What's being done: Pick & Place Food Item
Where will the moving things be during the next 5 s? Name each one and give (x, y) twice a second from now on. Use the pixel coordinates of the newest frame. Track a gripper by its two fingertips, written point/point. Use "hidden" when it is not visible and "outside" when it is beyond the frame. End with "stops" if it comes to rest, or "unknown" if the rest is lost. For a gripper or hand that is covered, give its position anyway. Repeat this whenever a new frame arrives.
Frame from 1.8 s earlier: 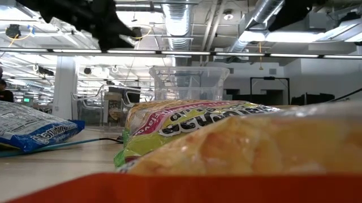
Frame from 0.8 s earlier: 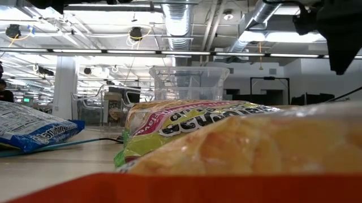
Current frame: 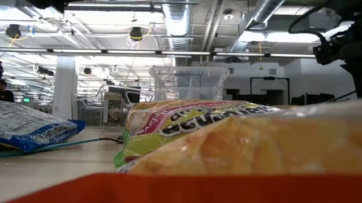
wrapped brown snack: hidden hidden hidden hidden (346, 112) (260, 5) hidden hidden hidden hidden hidden
robot's right gripper: outside outside outside outside (344, 99)/(348, 100) outside/(270, 2) outside outside outside outside outside

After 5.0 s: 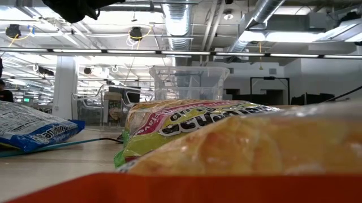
robot's left gripper: outside outside outside outside outside (153, 4)/(153, 5) outside outside outside outside outside
robot's right gripper: outside outside outside outside outside outside outside/(150, 14) outside outside outside outside

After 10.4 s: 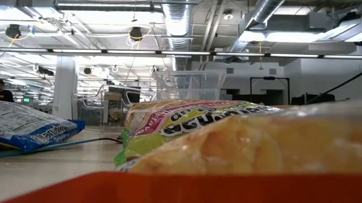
wrapped brown snack: hidden hidden (120, 84) (119, 92) (117, 106) (114, 114) (113, 115) (113, 118) stops
robot's left gripper: outside outside (124, 65)/(125, 65) (119, 94)/(118, 96) (118, 107)/(116, 109) (114, 109)/(111, 110) (113, 109)/(110, 110) (113, 109)/(111, 110) (117, 109)/(114, 109) (122, 85)/(119, 84) (118, 40)/(112, 32)

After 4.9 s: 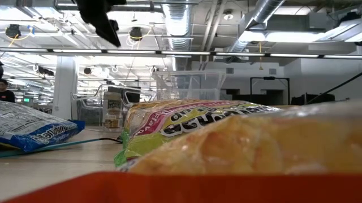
utensil with teal handle: hidden hidden hidden hidden hidden hidden hidden hidden (50, 124) (55, 118) (61, 106)
robot's left gripper: (119, 46)/(114, 39) (116, 36)/(110, 27) (80, 50)/(77, 41) (54, 53)/(60, 48) (46, 64)/(58, 62) (39, 124)/(49, 123) (41, 134)/(43, 134) (48, 133)/(48, 133) (50, 128)/(50, 128) (56, 118)/(56, 118) (65, 110)/(65, 110)

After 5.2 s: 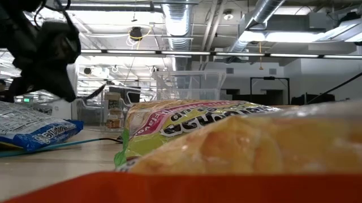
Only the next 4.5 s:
utensil with teal handle: (63, 101) (63, 58) (70, 21) (115, 7) hidden hidden hidden hidden hidden hidden
robot's left gripper: (75, 98)/(75, 98) (94, 52)/(94, 51) (103, 12)/(103, 11) outside outside outside outside outside outside outside

